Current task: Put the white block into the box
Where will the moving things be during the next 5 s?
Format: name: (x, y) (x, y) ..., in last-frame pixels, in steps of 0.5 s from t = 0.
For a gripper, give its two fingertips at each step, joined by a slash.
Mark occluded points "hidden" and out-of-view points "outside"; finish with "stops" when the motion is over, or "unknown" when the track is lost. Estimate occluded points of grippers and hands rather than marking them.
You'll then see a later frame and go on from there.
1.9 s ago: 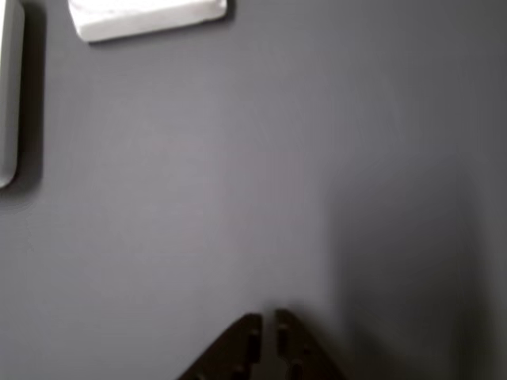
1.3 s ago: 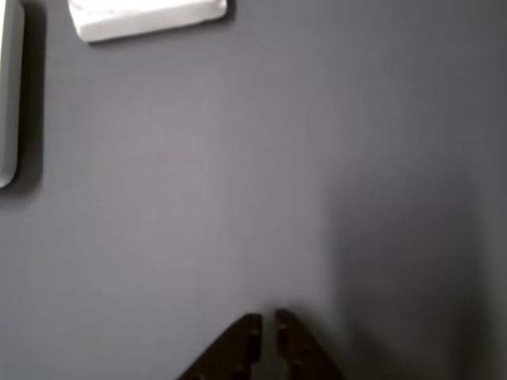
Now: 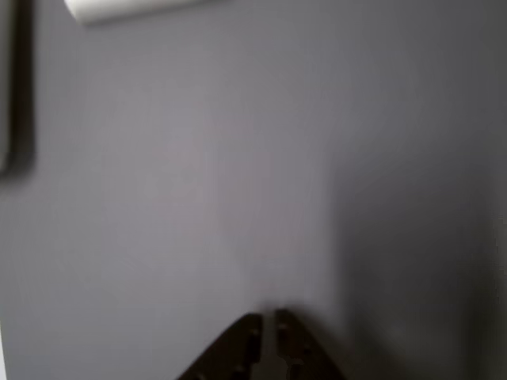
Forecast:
white block: (139, 0) (162, 84) (182, 169) (198, 245) (224, 272) (239, 272) (242, 263) (235, 253) (240, 246) (244, 240) (231, 239)
black gripper: (255, 315)/(281, 310) (255, 315)/(281, 310) (255, 315)/(281, 310) (255, 315)/(281, 311) (255, 316)/(281, 312) (255, 316)/(281, 312) (255, 317)/(281, 312) (252, 316)/(281, 312) (236, 315)/(281, 312) (220, 313)/(281, 311) (163, 316)/(280, 311)

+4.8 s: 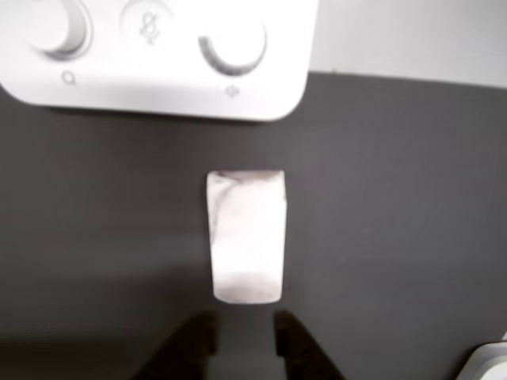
white block: (246, 236) (207, 244) (212, 265) (197, 284) (198, 298) (208, 307) (221, 312) (227, 313) (230, 312) stops
black gripper: (211, 312)/(280, 311) (91, 322)/(280, 310) (81, 320)/(282, 310) (95, 317)/(281, 310) (94, 318)/(280, 310) (109, 316)/(281, 310) (153, 311)/(283, 310) (172, 309)/(284, 310) (176, 309)/(285, 310) (179, 309)/(286, 310) (181, 309)/(287, 310)

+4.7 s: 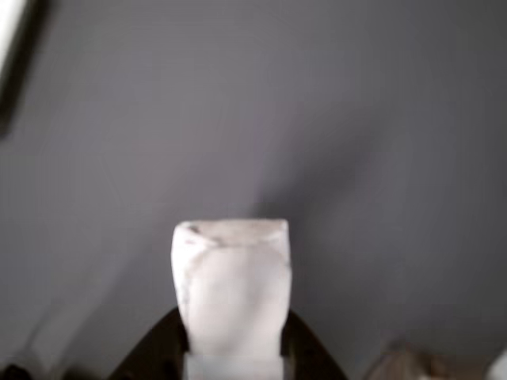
white block: (233, 310) (233, 310) (233, 310) (233, 310) (233, 310) (233, 310) (227, 303) (219, 293) (211, 283) (291, 253) (415, 242)
black gripper: (181, 309)/(287, 310) (181, 309)/(287, 310) (181, 309)/(287, 310) (181, 309)/(287, 310) (181, 309)/(287, 310) (181, 309)/(287, 310) (150, 313)/(285, 310) (111, 318)/(283, 310) (73, 323)/(281, 310) (161, 315)/(281, 310) (252, 315)/(281, 311)

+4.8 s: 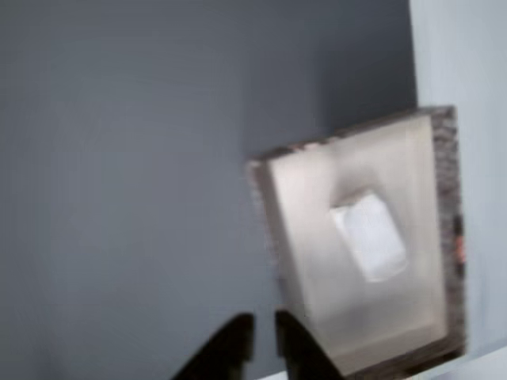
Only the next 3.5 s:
white block: (370, 236) (483, 252) hidden hidden hidden hidden hidden hidden

